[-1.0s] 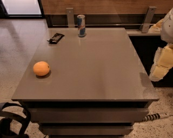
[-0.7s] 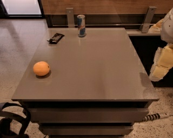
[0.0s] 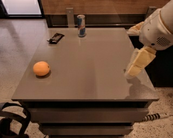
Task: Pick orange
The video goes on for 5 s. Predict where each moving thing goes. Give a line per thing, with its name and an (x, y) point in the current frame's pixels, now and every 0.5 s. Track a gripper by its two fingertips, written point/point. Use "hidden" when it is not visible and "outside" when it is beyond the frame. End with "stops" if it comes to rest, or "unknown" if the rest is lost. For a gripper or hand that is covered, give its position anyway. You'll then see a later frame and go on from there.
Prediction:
robot gripper with yellow fingers: (128, 76)/(130, 30) (101, 75)/(107, 32) (87, 74)/(94, 34) (80, 73)/(86, 37) (74, 71)/(78, 38) (67, 72)/(70, 40) (62, 74)/(64, 42) (57, 77)/(57, 45) (51, 78)/(51, 48) (49, 81)/(47, 51) (44, 82)/(41, 57)

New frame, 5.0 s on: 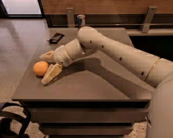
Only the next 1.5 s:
robot gripper with yellow fingers: (44, 82)/(41, 57) (39, 78)/(36, 63) (38, 76)/(36, 63) (38, 76)/(36, 64)

